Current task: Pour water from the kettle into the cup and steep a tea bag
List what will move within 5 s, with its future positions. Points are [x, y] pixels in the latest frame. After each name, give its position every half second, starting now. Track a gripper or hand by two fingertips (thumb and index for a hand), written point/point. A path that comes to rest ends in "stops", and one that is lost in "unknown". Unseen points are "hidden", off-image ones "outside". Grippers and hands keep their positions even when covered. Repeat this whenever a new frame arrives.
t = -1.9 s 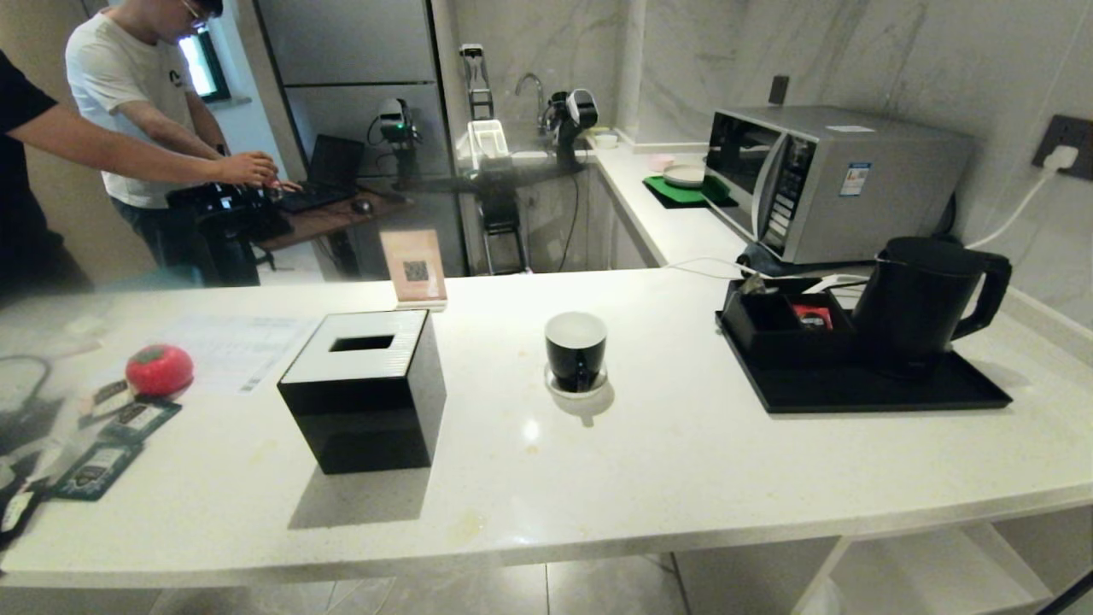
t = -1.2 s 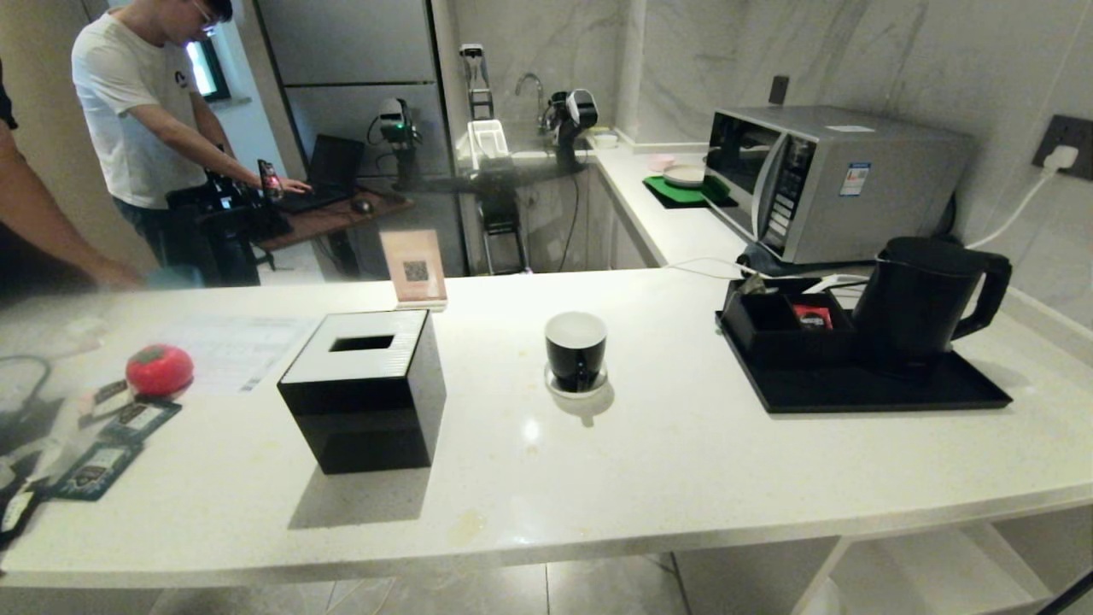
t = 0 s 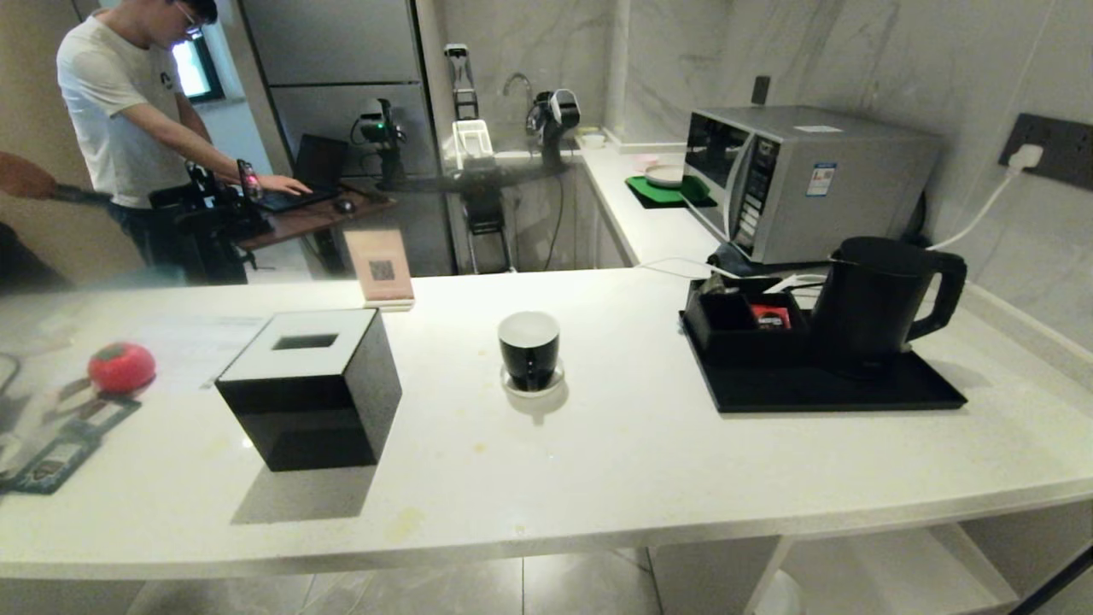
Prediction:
black electric kettle: [881, 302] [820, 304] [807, 305] [798, 306] [813, 322] stops
hand of person in white shirt on the right: [292, 186]/[309, 190] [266, 181]/[283, 185] [257, 179]/[274, 181] [249, 176]/[266, 177] [237, 185]/[256, 188] stops
robot's right gripper: outside outside outside outside outside outside outside outside outside outside [1079, 426]/[1082, 426]

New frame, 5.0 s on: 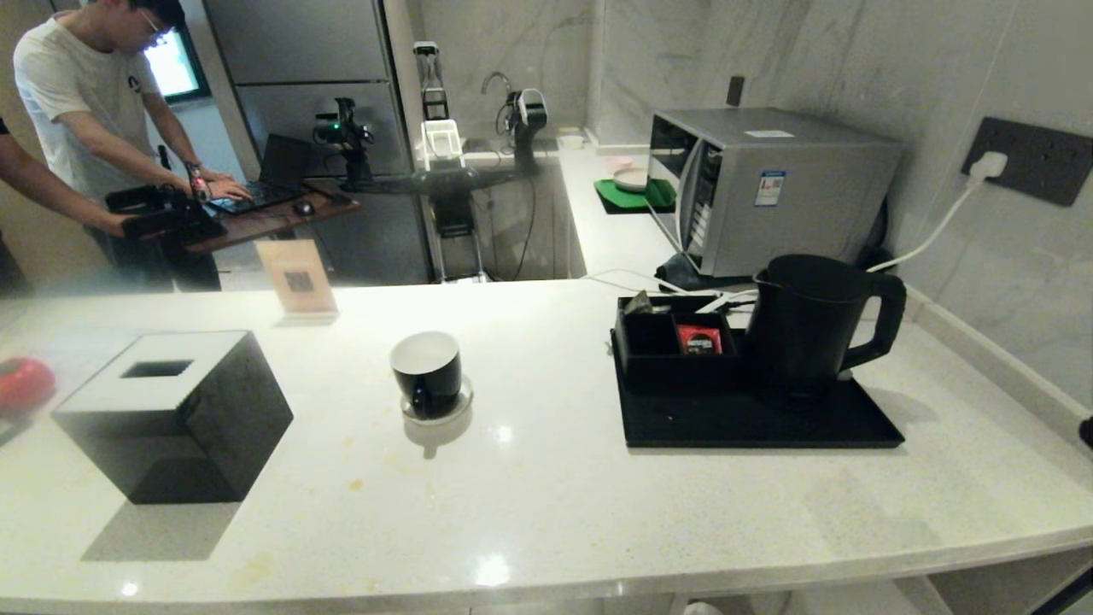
hand of person in black shirt on the right: [137, 219]/[144, 231] [139, 217]/[146, 229] [142, 215]/[148, 228] [143, 214]/[149, 228] [139, 216]/[144, 230] [96, 236]/[96, 252] outside [34, 234]/[39, 246] [58, 214]/[68, 226] [96, 236]/[106, 250] [134, 259]/[144, 274]
hand of person in white shirt on the right: [232, 190]/[251, 195] [230, 188]/[248, 193] [227, 186]/[245, 191] [216, 176]/[233, 180] [170, 135]/[186, 132] [148, 122]/[159, 122] [177, 122]/[184, 130] [174, 136]/[175, 146] outside outside outside
robot's right gripper: [1079, 426]/[1082, 426] [1001, 410]/[1004, 410] [954, 400]/[984, 401] [927, 358]/[1000, 362] [903, 353]/[988, 358] [897, 341]/[985, 348] [882, 332]/[967, 339] [879, 320]/[963, 328] [872, 299]/[953, 307] [864, 293]/[943, 301] [858, 285]/[936, 292]

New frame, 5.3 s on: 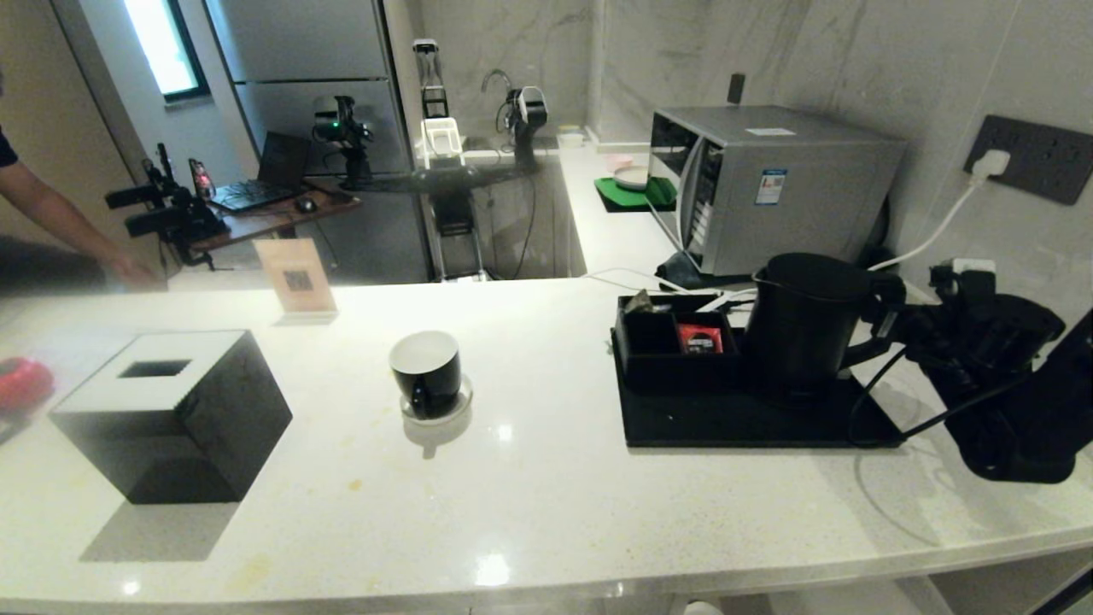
black electric kettle: [816, 325] [818, 323] [821, 319] [831, 322] [840, 325] [852, 329] [866, 333] [867, 335] [868, 337] [874, 348] [883, 365]
hand of person in black shirt on the right: [154, 272]/[164, 287] [175, 269]/[186, 287] [183, 270]/[195, 287] outside outside outside outside outside outside outside outside
robot's right gripper: [856, 286]/[934, 293] [875, 286]/[911, 289] [882, 283]/[901, 285] [889, 281]/[909, 283] [904, 284]/[925, 286] [922, 278]/[945, 280] [944, 280]/[969, 282] [954, 281]/[980, 283] [949, 280]/[974, 282] [951, 290]/[977, 292] [958, 305]/[985, 307]

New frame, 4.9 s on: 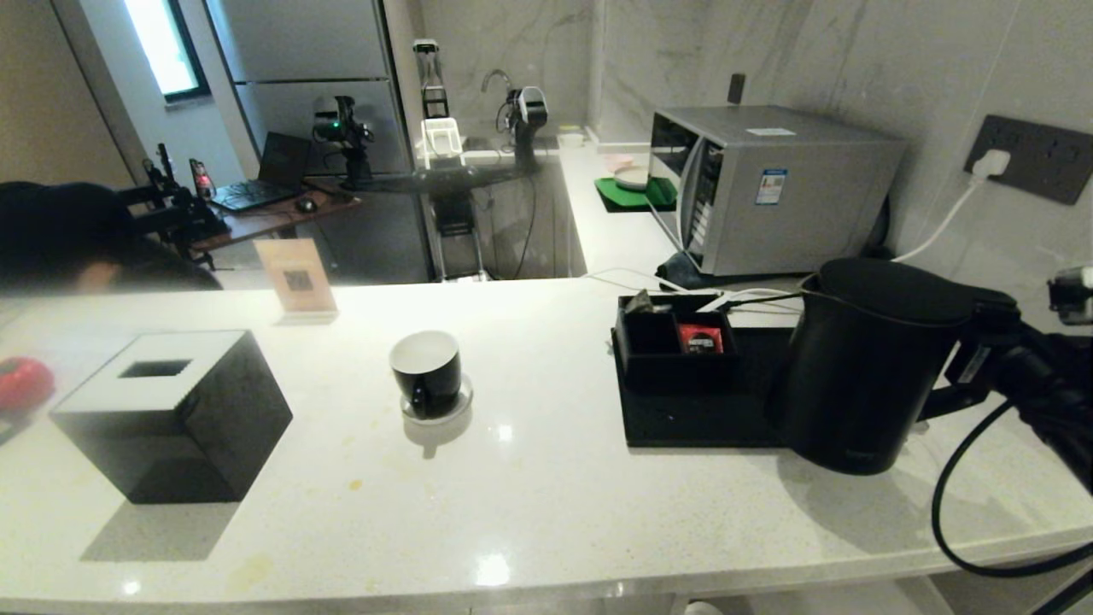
black electric kettle: [881, 364] [894, 371] [898, 374] [898, 381] [893, 384] [889, 384] [884, 382] [880, 382] [882, 387] [884, 383] [887, 378]
hand of person in black shirt on the right: outside outside outside outside outside [167, 282]/[179, 291] [170, 283]/[182, 292] [208, 283]/[219, 291] [222, 283]/[232, 291] [234, 264]/[244, 273] [246, 246]/[255, 254]
hand of person in black shirt on the left: outside outside outside outside outside [103, 251]/[116, 258] [103, 249]/[116, 256] outside [150, 241]/[162, 244] [174, 226]/[186, 229] [197, 211]/[209, 215]
robot's right gripper: [957, 306]/[983, 307] [975, 311]/[1003, 313] [985, 311]/[1013, 313] [983, 317]/[1012, 318] [981, 318]/[1010, 320] [975, 318]/[1003, 320] stops

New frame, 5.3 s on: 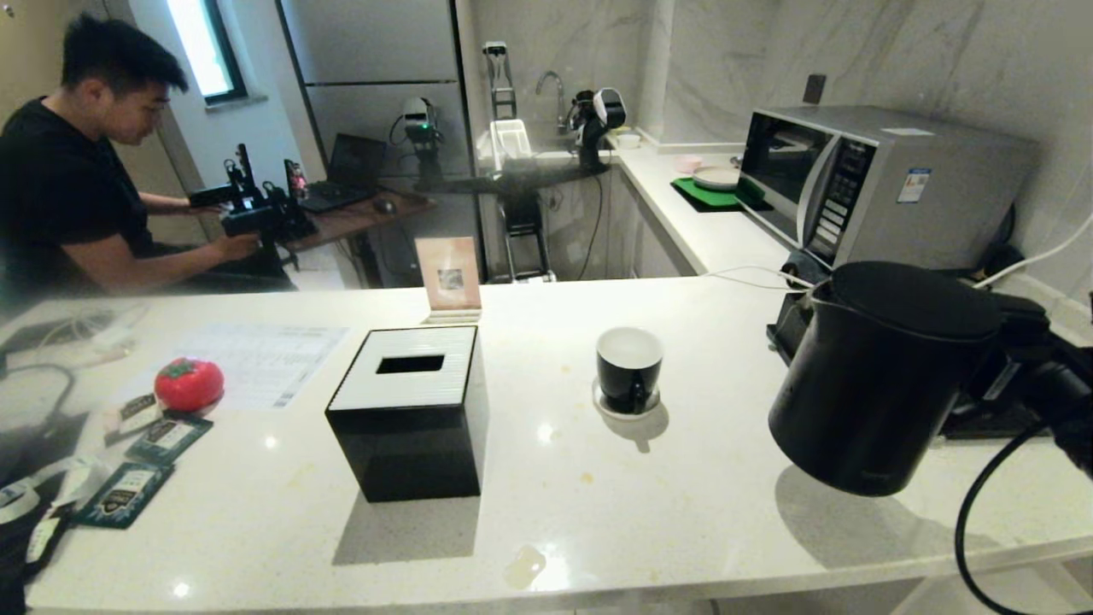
black electric kettle: [888, 376] [877, 366] [866, 357] [856, 353] [845, 350] [833, 345] [813, 337] [790, 333] [777, 334] [764, 328] [751, 324]
hand of person in black shirt on the left: [210, 203]/[222, 207] [202, 200]/[215, 205] [195, 196]/[208, 203] outside outside outside outside outside outside [196, 232]/[208, 241] [239, 278]/[256, 281]
robot's right gripper: [973, 313]/[1001, 314] [968, 291]/[996, 292] [945, 288]/[972, 288] [927, 287]/[954, 285] [914, 279]/[939, 277] [902, 272]/[928, 268] [874, 259]/[898, 253] [843, 250]/[865, 243] [822, 254]/[844, 245] [803, 248]/[823, 237] [784, 246]/[802, 235]

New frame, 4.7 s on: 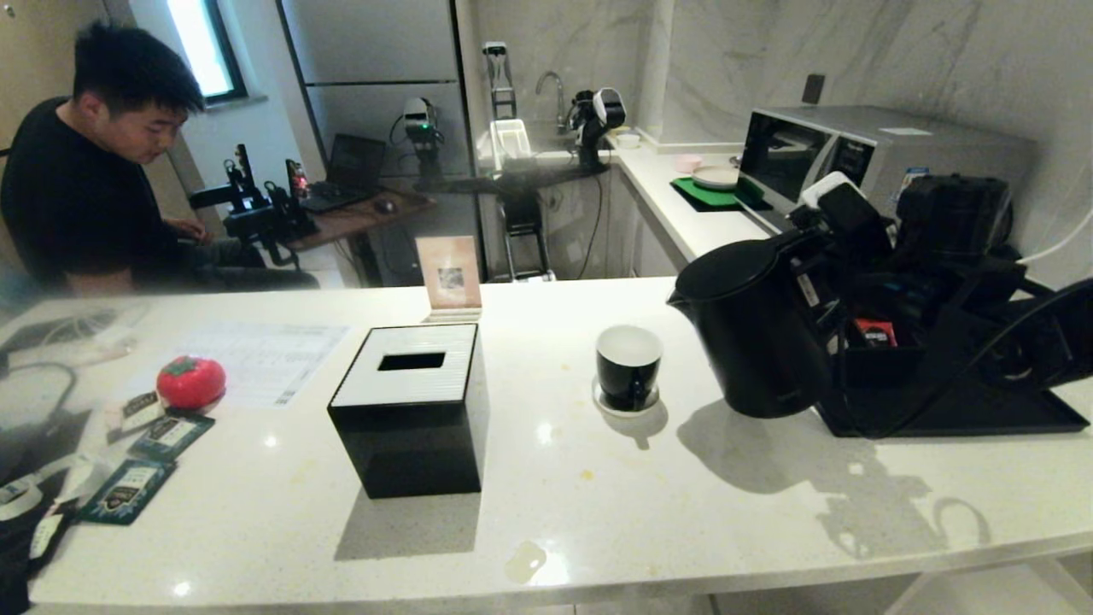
black electric kettle: [758, 325] [750, 324] [748, 321] [747, 317] [746, 315] [746, 316] [738, 316] stops
hand of person in black shirt on the left: [196, 232]/[208, 241] [247, 278]/[263, 280] [262, 279]/[277, 279] [264, 280]/[278, 280] [265, 280]/[278, 280] outside [259, 274]/[273, 279] [258, 278]/[273, 282] [261, 275]/[275, 280] [263, 278]/[277, 283] outside
robot's right gripper: [796, 245]/[815, 234] [781, 246]/[798, 234] [777, 245]/[793, 232] [774, 239]/[790, 225] [768, 235]/[783, 220] [764, 236]/[777, 220] [756, 232]/[769, 216] [756, 232]/[768, 215] [759, 231]/[770, 214] [758, 227]/[769, 211] [751, 224]/[761, 207]

